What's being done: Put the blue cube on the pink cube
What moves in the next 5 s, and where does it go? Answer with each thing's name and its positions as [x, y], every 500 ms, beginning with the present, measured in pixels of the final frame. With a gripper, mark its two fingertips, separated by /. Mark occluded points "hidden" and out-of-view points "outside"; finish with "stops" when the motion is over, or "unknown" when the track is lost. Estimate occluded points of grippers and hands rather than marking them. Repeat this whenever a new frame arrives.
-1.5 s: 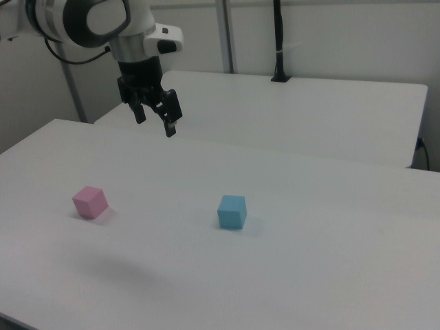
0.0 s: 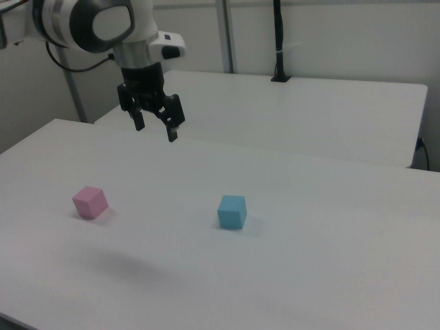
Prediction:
blue cube: [232, 212] [232, 212] [232, 212] [232, 212] [232, 212] [226, 205] [187, 191] [127, 173] [92, 166] [89, 174] [86, 182]
gripper: [172, 139]/[142, 129] [200, 154]/[167, 148] [230, 178]/[199, 174] [242, 197]/[212, 193] [247, 207]/[218, 202] [237, 208]/[219, 205] [190, 175]/[174, 172] [113, 153]/[98, 150] [90, 166]/[77, 162] [89, 175]/[78, 172] [91, 181]/[80, 178]

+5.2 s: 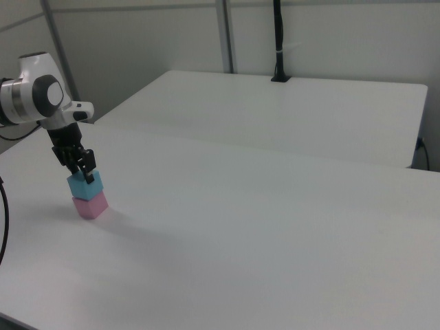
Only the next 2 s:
gripper: [89, 181]/[78, 178] [92, 179]/[72, 174] [114, 150]/[97, 144] [151, 135]/[132, 128] [179, 134]/[150, 129]

